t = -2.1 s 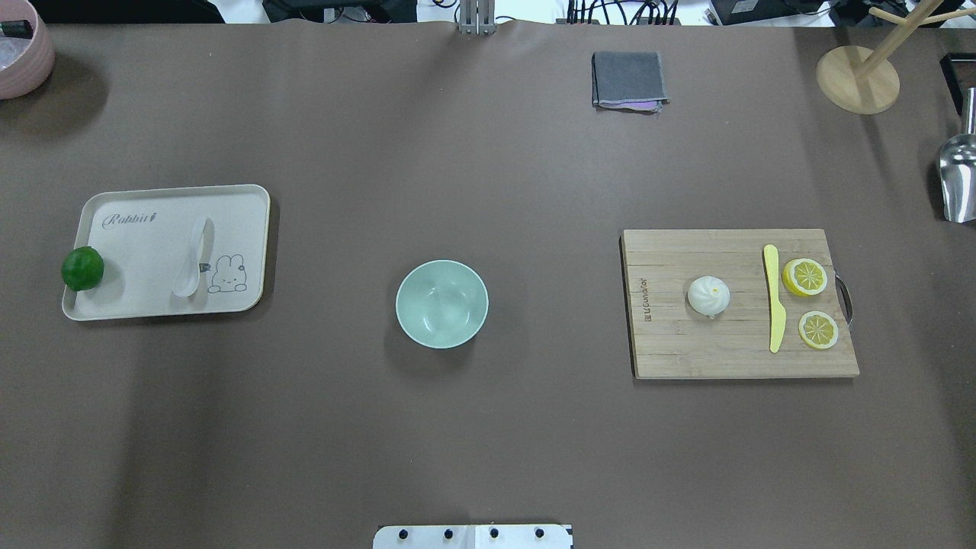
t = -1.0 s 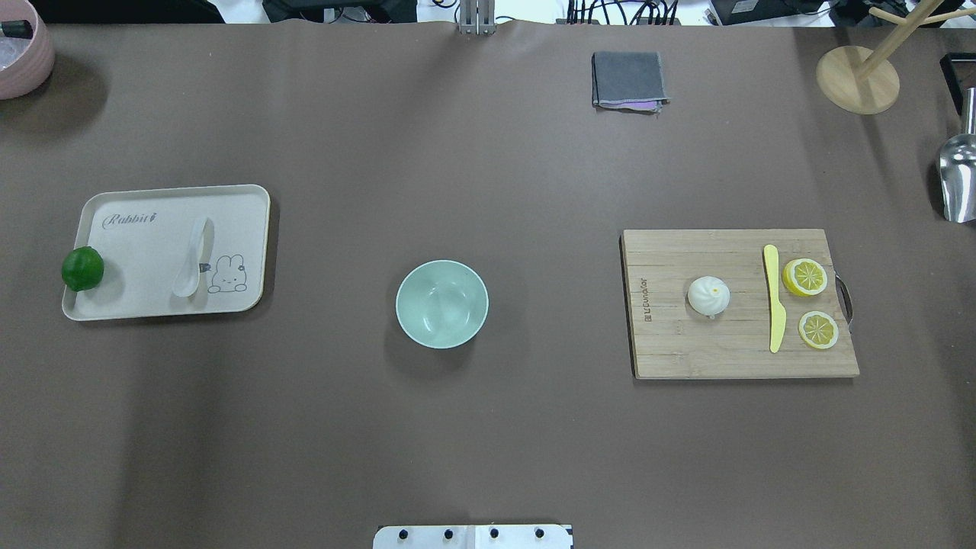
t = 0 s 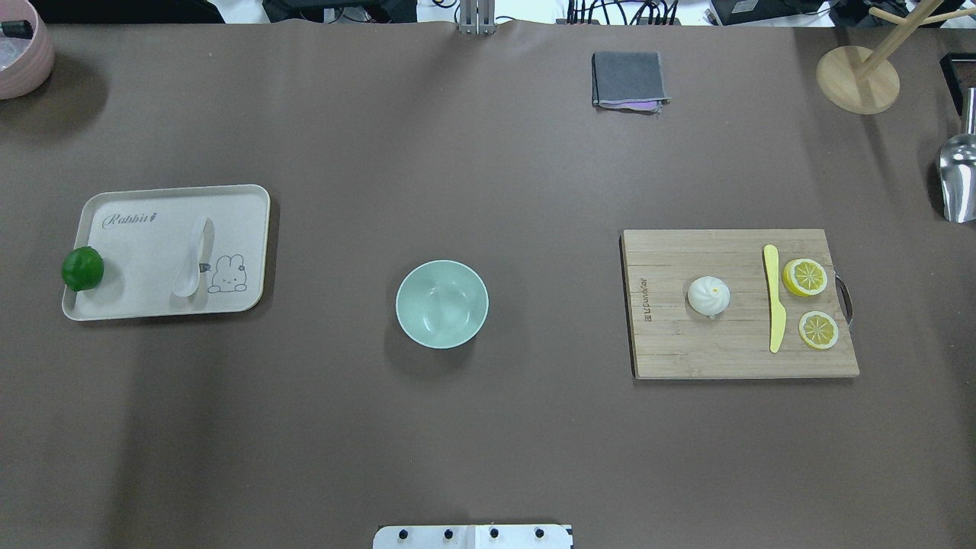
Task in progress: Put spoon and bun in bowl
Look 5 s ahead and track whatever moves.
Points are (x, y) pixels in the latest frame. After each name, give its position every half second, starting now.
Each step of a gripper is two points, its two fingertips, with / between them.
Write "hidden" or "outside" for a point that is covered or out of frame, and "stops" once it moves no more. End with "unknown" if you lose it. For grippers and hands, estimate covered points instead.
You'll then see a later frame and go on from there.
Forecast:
white soup spoon: (192, 259) (192, 259) (192, 259) (192, 259) (192, 259) (192, 259) (200, 259) (242, 260) (284, 261) (386, 287) (421, 290)
robot's left gripper: outside outside outside outside (68, 210)/(122, 212) (168, 223)/(212, 228) (194, 241)/(225, 246) (218, 241)/(222, 241) (296, 234)/(300, 235) (395, 259)/(399, 259) (420, 260)/(437, 260)
robot's right gripper: outside outside outside outside (955, 229)/outside (871, 216)/(919, 221) (857, 212)/(905, 217) (828, 203)/(878, 214) (768, 230)/(821, 235) (717, 272)/(770, 271) (699, 282)/(749, 279)

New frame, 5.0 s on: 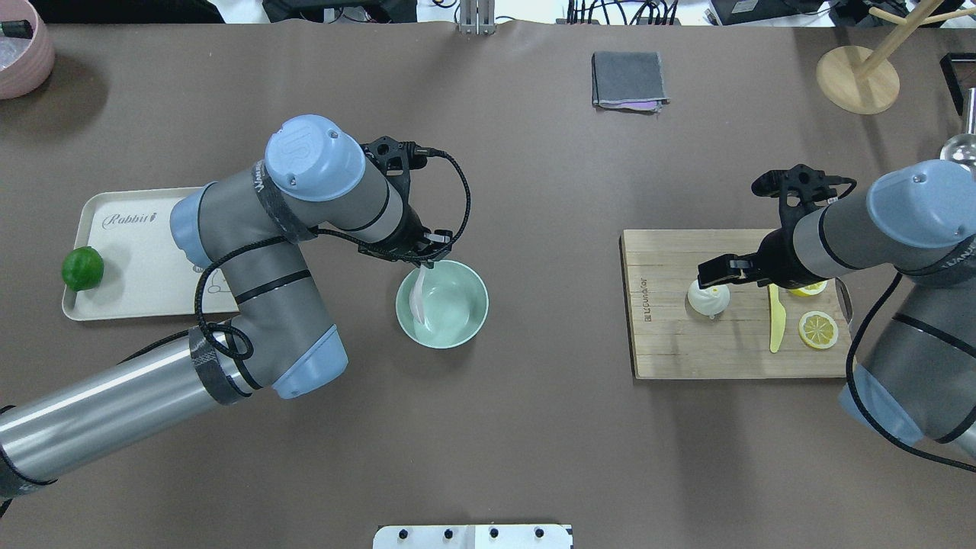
white soup spoon: (419, 290) (439, 291) stops
white steamed bun: (708, 296) (708, 296) (684, 291) (617, 277) (523, 280) (470, 294) (458, 309) (450, 319) stops
robot's left gripper: (421, 260)/(436, 260) (392, 252)/(443, 252) (375, 246)/(430, 245) (343, 218)/(400, 214) (226, 196)/(280, 198) (180, 193)/(232, 200) (154, 179)/(207, 187) outside/(51, 201) outside outside outside
robot's right gripper: (699, 282)/(750, 279) (697, 288)/(734, 285) (706, 294)/(723, 293) (661, 274)/(670, 274) (524, 270)/(531, 272) (455, 280)/(472, 284) (540, 243)/(598, 257) (792, 193)/(852, 187) (962, 198)/outside outside outside

